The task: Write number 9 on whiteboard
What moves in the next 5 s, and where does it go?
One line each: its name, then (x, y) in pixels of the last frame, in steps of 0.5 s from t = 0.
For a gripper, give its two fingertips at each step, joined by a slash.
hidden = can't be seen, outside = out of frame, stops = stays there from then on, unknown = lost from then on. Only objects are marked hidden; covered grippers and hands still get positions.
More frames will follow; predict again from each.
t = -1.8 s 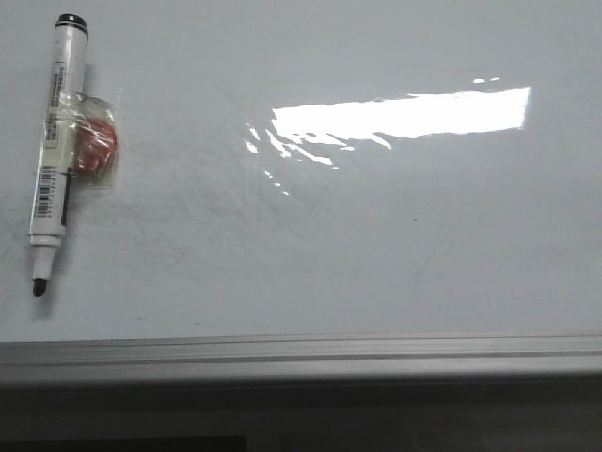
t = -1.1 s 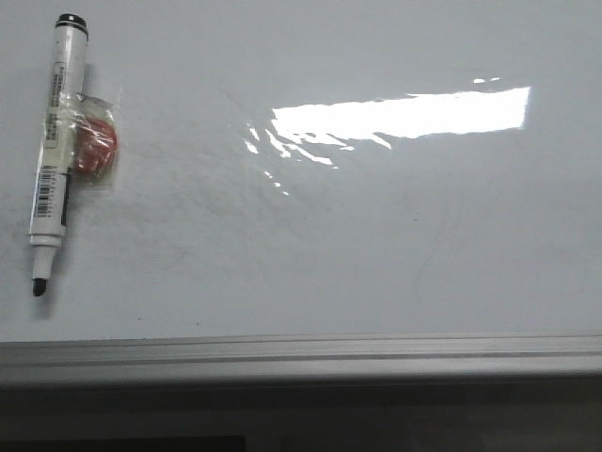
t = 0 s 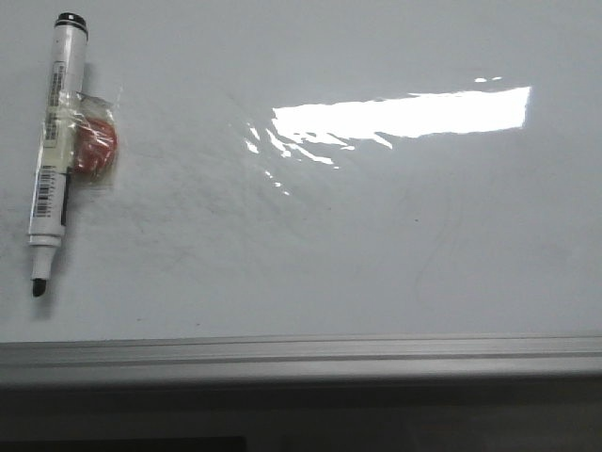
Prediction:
white marker with taped red magnet: (59, 153) (59, 153) (59, 153) (61, 153) (63, 153) (92, 152) (139, 155) (171, 167) (173, 159) (206, 103) (280, 15)
left gripper: outside outside outside outside (81, 178)/(54, 173) (110, 198)/(82, 182) (130, 226)/(104, 192) (150, 249)/(128, 199) (135, 229)/(112, 168) (113, 199)/(87, 121) outside
right gripper: outside outside outside outside outside outside outside (221, 117)/(309, 118) (183, 171)/(241, 161) (187, 151)/(231, 146) outside

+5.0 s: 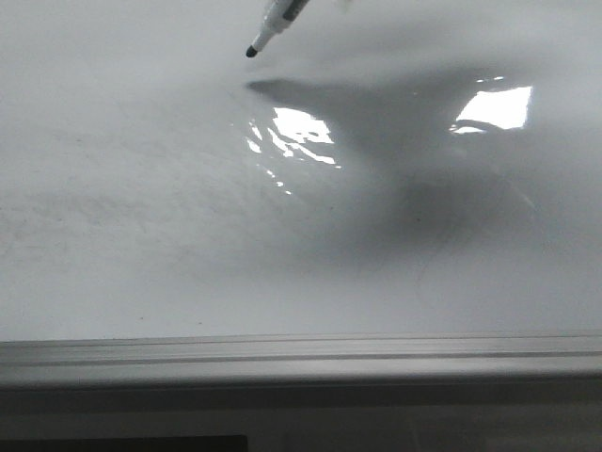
white marker with taped red magnet: (280, 15) (290, 12) (266, 71) (217, 112) (208, 111) (167, 99) (107, 160) (89, 154) (75, 151) (76, 188) (85, 241)
left gripper: outside outside (32, 132)/(3, 72) (135, 178)/(103, 111) (198, 190)/(173, 146) (174, 153)/(149, 135) (122, 203)/(94, 193) (103, 196)/(77, 192) (90, 195)/(64, 192) (94, 181)/(47, 194) (100, 142)/(22, 187)
right gripper: outside outside (266, 77)/(312, 83) (236, 70)/(286, 85) (222, 74)/(275, 92) (166, 52)/(281, 77) (153, 45)/(283, 75) (153, 45)/(283, 75) (154, 47)/(283, 77) (155, 50)/(285, 81) (167, 57)/(281, 83)

